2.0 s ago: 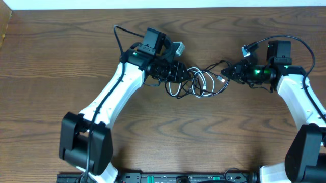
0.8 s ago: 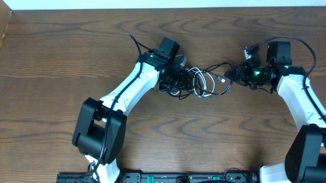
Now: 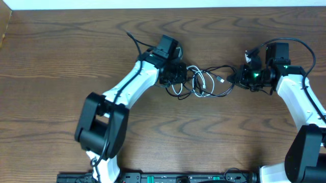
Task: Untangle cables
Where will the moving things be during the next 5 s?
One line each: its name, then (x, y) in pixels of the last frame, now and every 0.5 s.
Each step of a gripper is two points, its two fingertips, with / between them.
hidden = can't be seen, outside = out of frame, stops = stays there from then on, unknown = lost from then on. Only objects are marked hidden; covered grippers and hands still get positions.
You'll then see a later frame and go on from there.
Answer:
white cable: (194, 82) (180, 64) (181, 56) (188, 55) (192, 55) (179, 55) (166, 56) (163, 56) (163, 56) (166, 62) (176, 75)
black cable: (211, 82) (188, 71) (187, 64) (194, 62) (198, 64) (183, 67) (167, 71) (164, 71) (164, 71) (181, 69) (218, 84)
black cable: (188, 86) (173, 81) (177, 81) (184, 78) (185, 82) (173, 88) (161, 93) (158, 94) (158, 94) (162, 94) (194, 99)
robot's left gripper: (184, 78)/(185, 78) (183, 48)/(184, 48) (188, 31)/(189, 31) (190, 27)/(191, 27) (193, 30)/(194, 30) (154, 21)/(155, 21) (155, 11)/(156, 11) outside outside (149, 22)/(150, 21) (131, 45)/(147, 41)
robot's right gripper: (228, 79)/(228, 79) (236, 83)/(242, 85) (217, 72)/(227, 71) (202, 61)/(214, 59) (214, 56)/(225, 60) (245, 71)/(254, 75) (200, 70)/(210, 66) (173, 78)/(176, 63) (164, 85)/(162, 72) (184, 66)/(184, 66) (215, 67)/(215, 67)

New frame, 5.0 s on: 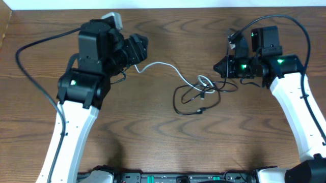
white cable: (176, 75) (196, 83) (195, 84) (192, 89) (190, 89) (184, 85) (177, 81) (196, 91) (206, 95) (209, 94) (212, 93)
black cable: (218, 84) (222, 76) (223, 78) (222, 77) (222, 76) (223, 68) (229, 64) (252, 67) (258, 61) (252, 50) (247, 39)
black cable: (194, 99) (200, 100) (200, 100) (200, 100) (198, 97) (191, 86) (167, 54) (122, 55) (113, 63) (128, 74) (143, 85)
robot's left gripper: (131, 45)/(147, 41) (174, 60)/(191, 68) (177, 73)/(192, 86) (161, 68)/(180, 82) (193, 83)/(206, 99) (187, 78)/(187, 78) (135, 31)/(136, 31) (103, 29)/(104, 29) (103, 31)/(104, 31) (146, 45)/(154, 46) (167, 51)/(178, 55)
robot's right gripper: (215, 67)/(215, 67) (221, 59)/(221, 59) (222, 61)/(222, 61) (223, 61)/(223, 61) (223, 62)/(223, 62) (230, 63)/(230, 63) (258, 64)/(258, 64) (291, 67)/(291, 67) (262, 39)/(262, 39) (253, 32)/(253, 32) (260, 15)/(260, 15)

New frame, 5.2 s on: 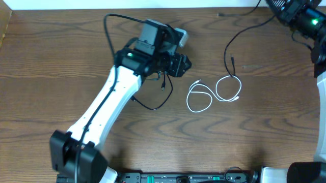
white cable: (213, 93) (214, 93) (214, 94) (214, 94) (208, 96) (203, 98) (194, 98) (175, 91) (155, 85) (145, 82) (150, 84)
black cable: (244, 35) (251, 38) (257, 42) (263, 46) (261, 50) (260, 55) (259, 60) (262, 64) (266, 69) (277, 62) (290, 48)
robot's left gripper: (180, 61)/(190, 66) (195, 73)/(206, 79) (223, 87)/(232, 96) (224, 94)/(233, 102) (230, 93)/(239, 102) (230, 96)/(230, 97) (205, 71)/(205, 71) (142, 56)/(143, 56) (111, 60)/(112, 60) (128, 63)/(129, 63) (139, 65)/(140, 65)
robot's right gripper: outside outside (277, 10)/(277, 10) (286, 11)/(286, 11) (293, 11)/(293, 11) (292, 13)/(292, 13) (294, 36)/(294, 36) (298, 38)/(298, 38) (315, 48)/(315, 48) (317, 30)/(317, 30) outside

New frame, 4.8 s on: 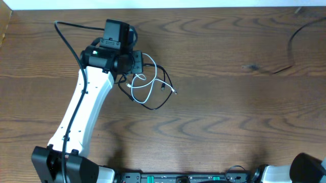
white cable: (148, 83) (153, 84) (156, 84) (156, 84) (156, 85) (160, 93) (162, 93) (163, 94) (161, 94) (158, 94) (158, 91)
black cable: (290, 48) hidden (307, 41) (306, 47) (307, 54) stops
robot's left gripper: (135, 64)/(136, 64) (143, 66)/(144, 66) (148, 66)/(149, 66) (148, 66)/(149, 66) (149, 66)/(150, 67) (155, 68)/(162, 69) (120, 58)/(130, 57) (107, 61)/(117, 58) stops
robot's right gripper: outside outside outside (315, 20)/outside (305, 31)/(325, 49) (249, 31)/(268, 39) (204, 56)/(223, 58) (175, 77)/(191, 79) (162, 87)/(176, 86) (154, 88)/(167, 83) (155, 84)/(163, 80)

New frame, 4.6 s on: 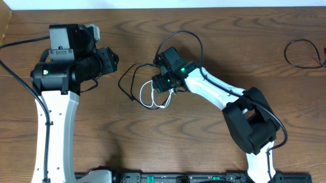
white cable: (157, 95) (158, 90) (159, 86) (160, 81) (221, 49) (279, 53) hidden (322, 90) stops
robot's left gripper: (107, 61)/(117, 58) (107, 61)/(117, 58) (107, 61)/(117, 58) (107, 62)/(117, 59) (107, 62)/(117, 59) (108, 62)/(118, 59) (108, 62)/(118, 59) (108, 63)/(118, 60) (108, 64)/(118, 61) (96, 66)/(107, 63) (95, 67)/(106, 64)
robot's right gripper: (154, 86)/(166, 81) (155, 84)/(162, 79) (155, 82)/(158, 80) (166, 69)/(166, 69) (238, 42)/(238, 42) outside outside outside (276, 24)/(292, 37) (172, 63)/(190, 63) (162, 74)/(180, 73)

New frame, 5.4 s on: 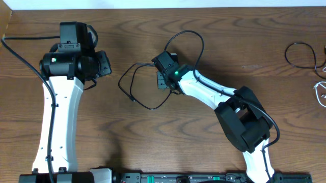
black cable: (146, 84) (146, 84) (150, 85) (159, 83) (169, 82) (202, 41) (272, 18) (291, 26) (296, 29) stops
robot's left gripper: (95, 69)/(106, 66) (95, 69)/(106, 66) (95, 69)/(106, 66) (95, 69)/(106, 66) (95, 69)/(106, 66) (95, 68)/(106, 65) (95, 66)/(106, 62) (97, 66)/(108, 62) (98, 66)/(108, 62) (92, 70)/(115, 61) (91, 70)/(115, 60)
robot's right gripper: (161, 79)/(173, 79) (161, 81)/(171, 80) (174, 89)/(177, 89) (183, 86)/(183, 86) (197, 69)/(197, 69) outside outside (311, 16)/(311, 16) (319, 26)/outside (277, 15)/(296, 31) (255, 39)/(283, 46)

